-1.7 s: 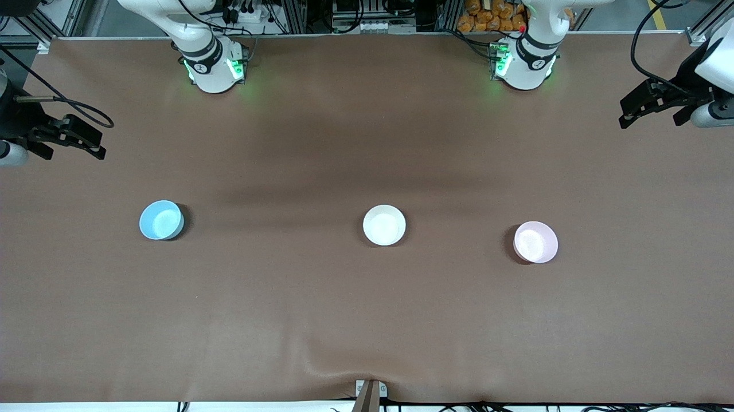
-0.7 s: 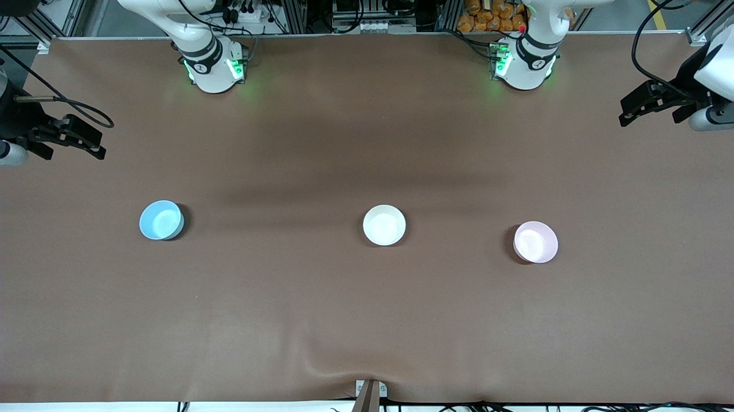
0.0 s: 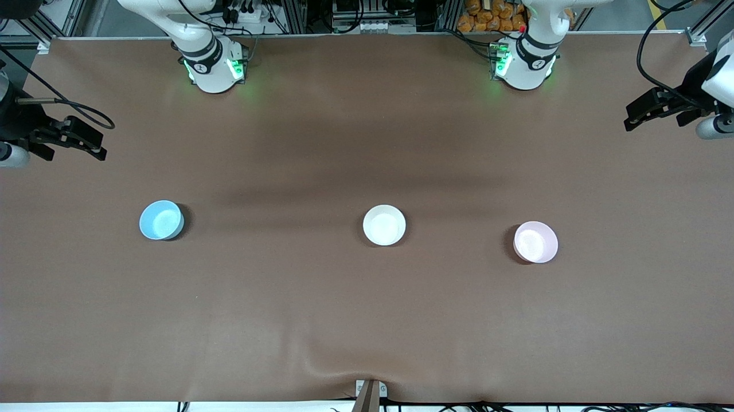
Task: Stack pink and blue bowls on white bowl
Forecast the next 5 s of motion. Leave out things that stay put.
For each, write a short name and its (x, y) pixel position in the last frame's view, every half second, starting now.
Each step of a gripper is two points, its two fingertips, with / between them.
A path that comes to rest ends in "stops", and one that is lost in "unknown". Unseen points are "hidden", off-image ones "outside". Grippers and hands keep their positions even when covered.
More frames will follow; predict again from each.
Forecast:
robot's left gripper: (628, 127)/(676, 122) (642, 128)/(690, 121) (659, 126)/(707, 117) (668, 125)/(716, 115) (672, 129)/(719, 119) (675, 129)/(722, 119) (672, 130)/(720, 121) (653, 161)/(697, 151) (593, 214)/(630, 208) (557, 233)/(589, 229) (547, 242)/(574, 238)

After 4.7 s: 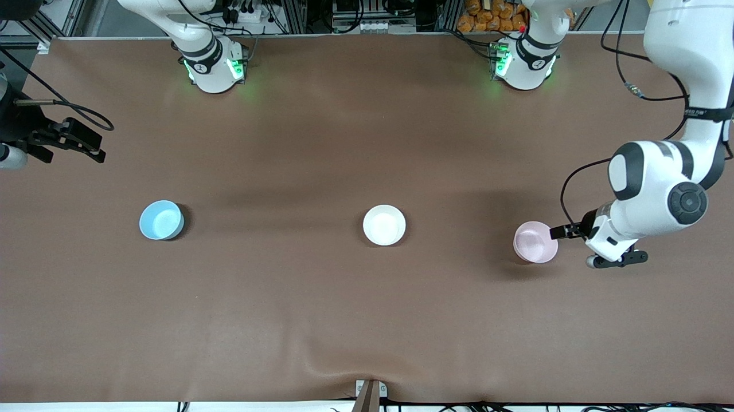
pink bowl: (536, 243) (535, 244) (535, 244) (526, 243) (462, 222) (402, 205) (389, 206) (385, 210) (385, 212) stops
robot's left gripper: (553, 236)/(584, 232) (545, 243)/(570, 239) (548, 243)/(556, 242) (545, 243)/(546, 243) (482, 222)/(483, 222) (417, 199)/(418, 199) (401, 202)/(402, 202) (403, 207)/(404, 207) (404, 208)/(405, 207) (403, 209)/(403, 209) (403, 214)/(404, 214)
robot's right gripper: (53, 158)/(101, 158) (54, 159)/(102, 159) (54, 159)/(102, 159) (54, 160)/(102, 159) (54, 160)/(102, 160) (56, 161)/(103, 161) (56, 161)/(104, 161) (63, 168)/(109, 168) (57, 187)/(98, 190) (67, 205)/(103, 212) (78, 220)/(111, 226)

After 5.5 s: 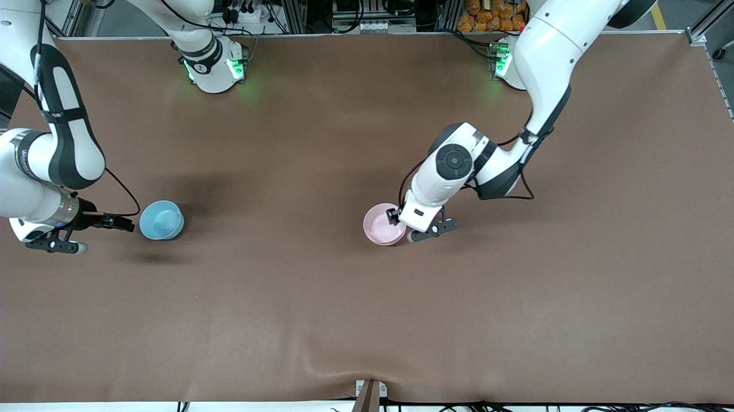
blue bowl: (162, 220) (162, 220) (162, 220) (171, 227) (248, 240) (325, 220) (369, 205) (377, 213) (380, 217) stops
robot's left gripper: (395, 222)/(412, 217) (467, 230)/(500, 217) (556, 193)/(597, 181) (609, 172)/(656, 164) (622, 148)/(673, 143) (623, 148)/(674, 144) (623, 149)/(673, 145) (623, 149)/(673, 145) (623, 150)/(673, 145) (624, 151)/(675, 147) (629, 151)/(680, 146)
robot's right gripper: (100, 224)/(130, 228) (124, 223)/(147, 226) (142, 221)/(149, 221) (152, 224)/(153, 225) (232, 233)/(233, 233) (312, 210)/(313, 210) (354, 196)/(355, 197) (362, 205)/(363, 205) (366, 206)/(367, 206) (367, 209)/(368, 210) (359, 204)/(374, 217)

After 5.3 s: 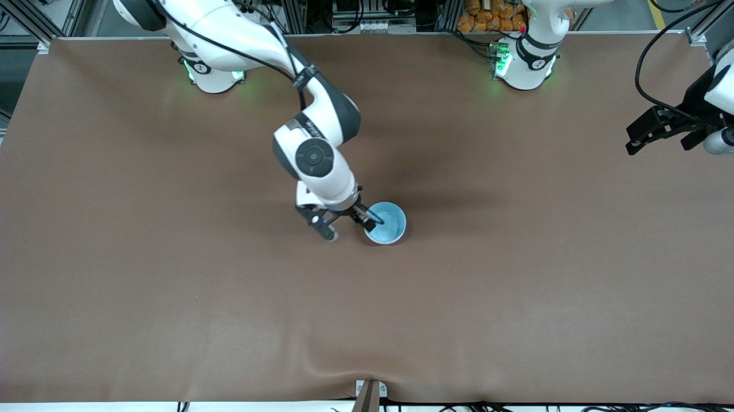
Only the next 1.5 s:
robot's left gripper: (631, 151)/(681, 146) (630, 150)/(680, 145) (623, 138)/(672, 135) (625, 132)/(674, 129)
robot's right gripper: (343, 206)/(365, 227) (259, 250)/(286, 270) (154, 235)/(190, 245) (87, 199)/(130, 204)

